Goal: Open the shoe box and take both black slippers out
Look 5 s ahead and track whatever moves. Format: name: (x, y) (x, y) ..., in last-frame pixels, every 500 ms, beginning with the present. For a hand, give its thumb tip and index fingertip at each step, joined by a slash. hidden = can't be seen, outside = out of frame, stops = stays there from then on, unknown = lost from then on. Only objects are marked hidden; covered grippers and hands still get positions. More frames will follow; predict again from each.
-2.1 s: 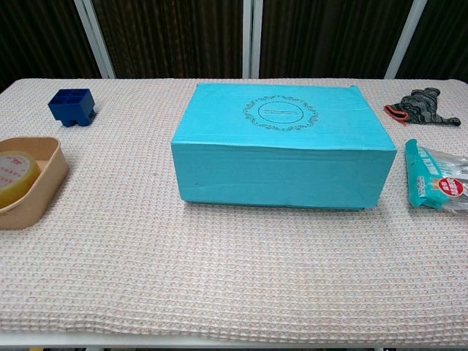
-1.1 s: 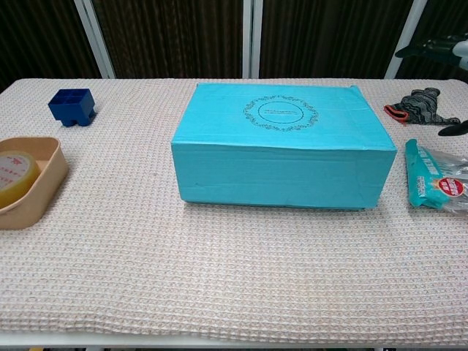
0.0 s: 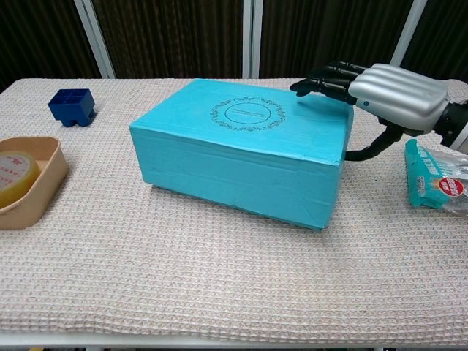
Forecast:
turquoise shoe box: (245, 148) (230, 142) (240, 120) (258, 119) (273, 137) (273, 137) (272, 138) (264, 138) stops
black slipper: hidden hidden (244, 144) (250, 143) (255, 144) (255, 144) (254, 143) (252, 123) (288, 65) (415, 75) (423, 142)
black slipper: hidden hidden hidden (249, 123) (268, 125) (268, 125) (266, 125) (262, 127) stops
right robot hand: (341, 155)/(290, 88) (331, 126)/(300, 85) (350, 76)/(346, 51) (366, 26)/(383, 32) outside (306, 140)/(265, 69) (264, 156)/(223, 101) (260, 125)/(229, 93) (309, 69)/(278, 24) (452, 76)/(423, 35) (457, 135)/(409, 91)

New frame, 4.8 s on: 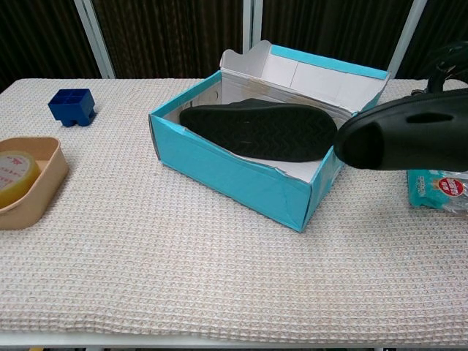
turquoise shoe box: (262, 135) (262, 135) (262, 135) (262, 135) (263, 136) (275, 136) (274, 137) (274, 137) (273, 135) (267, 132) (267, 132)
black slipper: (433, 130) (407, 159) (388, 178) (385, 181) (385, 181) (391, 183) stops
black slipper: (260, 130) (260, 130) (260, 130) (260, 130) (261, 131) (271, 132) (271, 132) (271, 132) (264, 111) (202, 64) (101, 79)
left robot hand: outside outside outside (145, 79)/(178, 26) (193, 115)/(220, 71) (222, 127)/(244, 85) (246, 124)/(271, 74) (244, 147)/(267, 102) (249, 119)/(258, 83) (186, 75)/(191, 32) (83, 87)/(85, 43)
right robot hand: (465, 126)/(432, 94) (445, 148)/(373, 86) outside outside outside outside outside outside outside outside outside

